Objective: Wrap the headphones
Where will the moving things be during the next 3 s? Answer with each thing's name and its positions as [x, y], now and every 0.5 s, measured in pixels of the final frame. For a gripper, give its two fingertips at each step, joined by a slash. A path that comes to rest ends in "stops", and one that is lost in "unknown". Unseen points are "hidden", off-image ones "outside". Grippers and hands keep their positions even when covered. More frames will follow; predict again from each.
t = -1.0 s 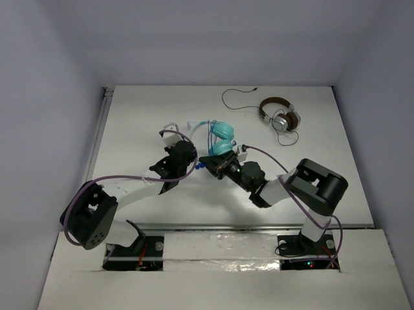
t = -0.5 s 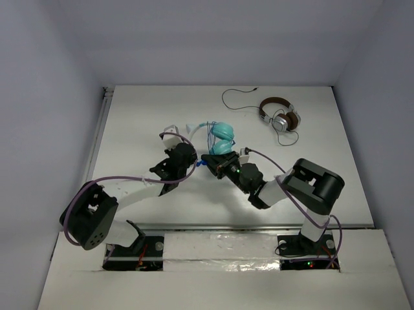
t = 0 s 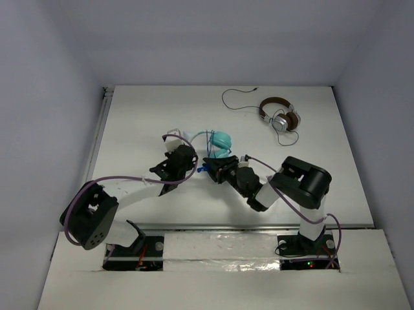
teal cat-ear headphones with blue cable: [210, 148] [215, 149] [219, 166] [223, 165] [223, 168] stops
robot's left gripper: [187, 158]/[190, 157] [190, 156]/[194, 155] [194, 164]/[198, 164] [198, 160]/[201, 160] [200, 161]/[206, 161] [190, 142]/[207, 139] [164, 131]/[185, 129]
robot's right gripper: [204, 157]/[204, 162] [203, 147]/[202, 155] [208, 139]/[208, 142] [256, 129]/[256, 129] [287, 141]/[293, 146] [308, 143]/[310, 145] [317, 144]/[326, 151]

